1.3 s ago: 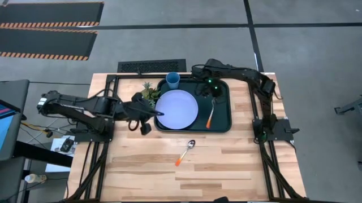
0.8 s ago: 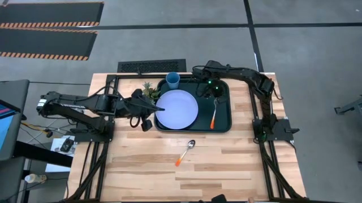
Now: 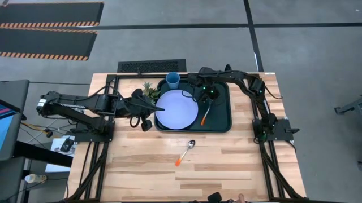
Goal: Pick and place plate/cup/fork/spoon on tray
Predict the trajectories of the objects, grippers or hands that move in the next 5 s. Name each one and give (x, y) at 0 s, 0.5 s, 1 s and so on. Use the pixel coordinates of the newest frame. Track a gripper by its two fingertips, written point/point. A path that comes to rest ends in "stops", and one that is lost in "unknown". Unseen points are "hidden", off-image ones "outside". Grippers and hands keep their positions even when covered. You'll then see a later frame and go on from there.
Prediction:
fork with orange handle: (207, 112) (207, 112) (206, 113) (206, 114) (206, 113) (206, 114) (205, 114) (206, 113) (212, 106) (214, 109) (214, 111)
robot's left gripper: (157, 109)/(157, 109) (157, 109)/(157, 109) (157, 108)/(157, 108) (156, 103)/(156, 103) (156, 100)/(156, 100) (155, 98)/(155, 98) stops
robot's right gripper: (218, 97)/(218, 97) (217, 99)/(215, 95) (204, 100)/(207, 95) (211, 100)/(214, 97) (213, 100)/(217, 96) (212, 100)/(216, 96) (212, 102)/(214, 100) (212, 97)/(212, 97) (217, 87)/(217, 87) (214, 95)/(214, 95) (212, 97)/(212, 97)

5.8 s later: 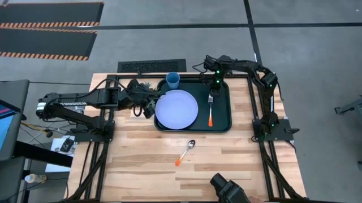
spoon with orange handle: (186, 153) (186, 153) (186, 153) (186, 153) (190, 148) (196, 139) (203, 130) (213, 115) (219, 108) (225, 110) (223, 112)
robot's left gripper: (154, 96)/(154, 96) (155, 97)/(155, 97) (154, 99)/(154, 99) (153, 104)/(155, 108) (153, 108)/(155, 113) (152, 108)/(155, 113) (153, 108)/(155, 113) (152, 106)/(155, 111) (151, 101)/(154, 106) stops
robot's right gripper: (211, 97)/(211, 95) (212, 90)/(213, 87) (200, 128)/(198, 123) (196, 150)/(192, 142) (190, 151)/(186, 142) (189, 148)/(188, 144) (203, 144)/(203, 144) (220, 107)/(220, 107) (224, 101)/(224, 101) (228, 106)/(228, 106) (226, 105)/(225, 105)

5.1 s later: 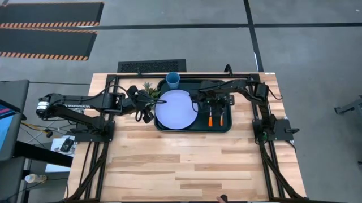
robot's left gripper: (150, 99)/(153, 104) (150, 99)/(153, 103) (150, 99)/(153, 103) (150, 99)/(153, 103) (151, 99)/(154, 104) (152, 99)/(154, 104) (152, 97)/(155, 101) (151, 93)/(155, 97) (150, 90)/(154, 94) stops
robot's right gripper: (225, 106)/(224, 106) (224, 106)/(223, 106) (222, 107)/(220, 107) (221, 108)/(219, 107) (222, 107)/(218, 106) (219, 104)/(218, 99) (224, 108)/(226, 106) (224, 101)/(225, 100) (225, 104)/(225, 104) (223, 103)/(223, 103) (222, 101)/(222, 101)

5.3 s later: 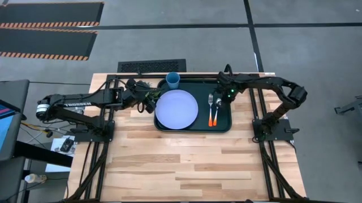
robot's left gripper: (150, 90)/(154, 94) (150, 90)/(154, 94) (150, 90)/(154, 94) (150, 90)/(154, 94) (150, 90)/(154, 94) (151, 90)/(154, 94) (145, 83)/(148, 88) (135, 88)/(136, 92) (131, 98)/(131, 102) (132, 100)/(132, 105) (140, 106)/(139, 110)
robot's right gripper: (224, 103)/(224, 103) (221, 100)/(221, 99) (221, 99)/(222, 99) (218, 99)/(219, 98) (219, 100)/(219, 100) (219, 97)/(220, 97) (221, 92)/(221, 92) (224, 100)/(223, 99) (229, 113)/(229, 112) (244, 109)/(244, 108) (228, 114)/(228, 113)

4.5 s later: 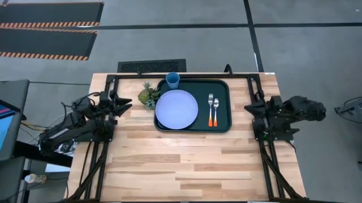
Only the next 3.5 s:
robot's left gripper: (132, 100)/(132, 105) (140, 106)/(139, 110) (138, 100)/(139, 103) stops
robot's right gripper: (244, 109)/(244, 108) (228, 114)/(228, 113) (227, 108)/(227, 107) stops

